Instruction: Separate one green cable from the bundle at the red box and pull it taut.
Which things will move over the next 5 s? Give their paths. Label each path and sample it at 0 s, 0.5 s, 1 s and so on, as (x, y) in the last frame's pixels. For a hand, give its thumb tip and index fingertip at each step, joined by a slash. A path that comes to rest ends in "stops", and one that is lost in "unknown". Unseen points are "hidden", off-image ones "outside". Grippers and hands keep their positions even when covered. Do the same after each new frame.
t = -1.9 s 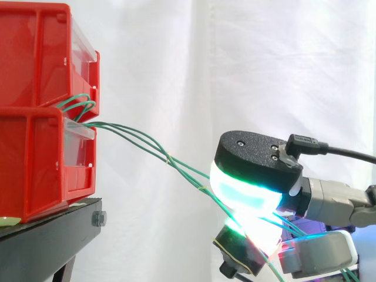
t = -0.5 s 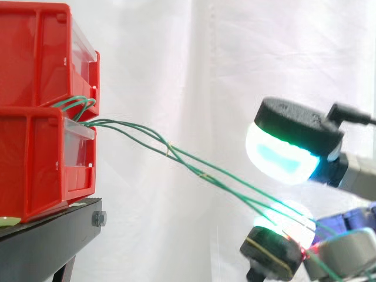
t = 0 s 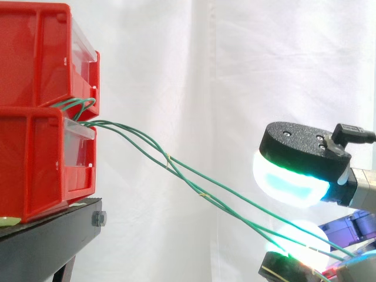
green cable: (207, 178) (201, 189) (205, 190) (206, 179) (207, 168) (207, 177) (208, 184) (208, 184) (208, 179) (211, 162) (209, 171)
green cable with yellow ties: (194, 188) (189, 194) (180, 205) (184, 202) (188, 198) (180, 198) (173, 194) (174, 198) (175, 200) (167, 189) (167, 190)
green cable: (201, 190) (197, 194) (198, 199) (200, 190) (202, 182) (198, 185) (194, 188) (198, 185) (204, 180) (209, 174) (209, 175)
robot hand with glowing fingertips: (285, 202)/(305, 226) (282, 251)/(292, 242) (297, 276)/(270, 228) (288, 254)/(274, 220) (279, 231)/(278, 212) (286, 247)/(266, 214) (272, 200)/(264, 215) (266, 195)/(271, 211) (261, 196)/(276, 201) (254, 173)/(270, 180) (259, 189)/(269, 185)

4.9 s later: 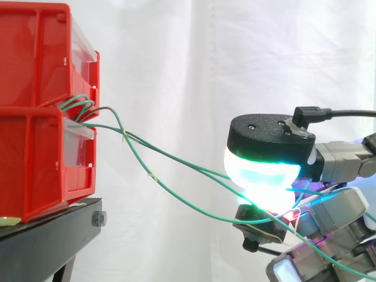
green cable: (209, 171) (209, 171) (210, 171) (210, 171) (211, 169) (207, 178) (197, 181) (210, 179) (212, 166) (212, 163) (212, 163)
green cable with yellow ties: (167, 189) (166, 192) (166, 195) (166, 199) (170, 214) (166, 220) (134, 160) (144, 165) stops
green cable: (209, 175) (209, 175) (209, 175) (209, 174) (211, 173) (194, 177) (128, 165) (124, 168) stops
robot hand with glowing fingertips: (258, 189)/(269, 185) (261, 189)/(271, 186) (263, 189)/(273, 188) (268, 190)/(278, 189) (286, 198)/(295, 196) (318, 236)/(326, 232) (355, 281)/(357, 281) outside outside outside outside

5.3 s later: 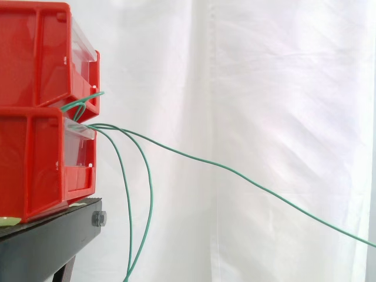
green cable: (212, 163) (212, 163) (212, 162) (212, 161) (212, 161) (212, 160) (212, 158) (214, 153) stops

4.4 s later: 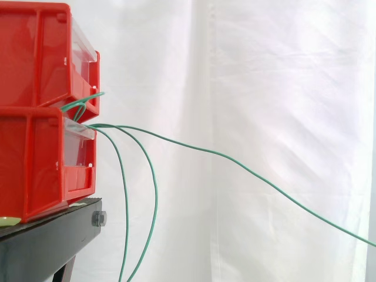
green cable: (214, 152) (214, 153) (214, 153) (214, 153) (214, 153) (214, 152) (213, 147) (181, 145) (139, 157) (144, 157) (142, 157)
green cable with yellow ties: (150, 162) (150, 162) (150, 162) (150, 162) (150, 162) (150, 162) (150, 163) (147, 166) (143, 167) stops

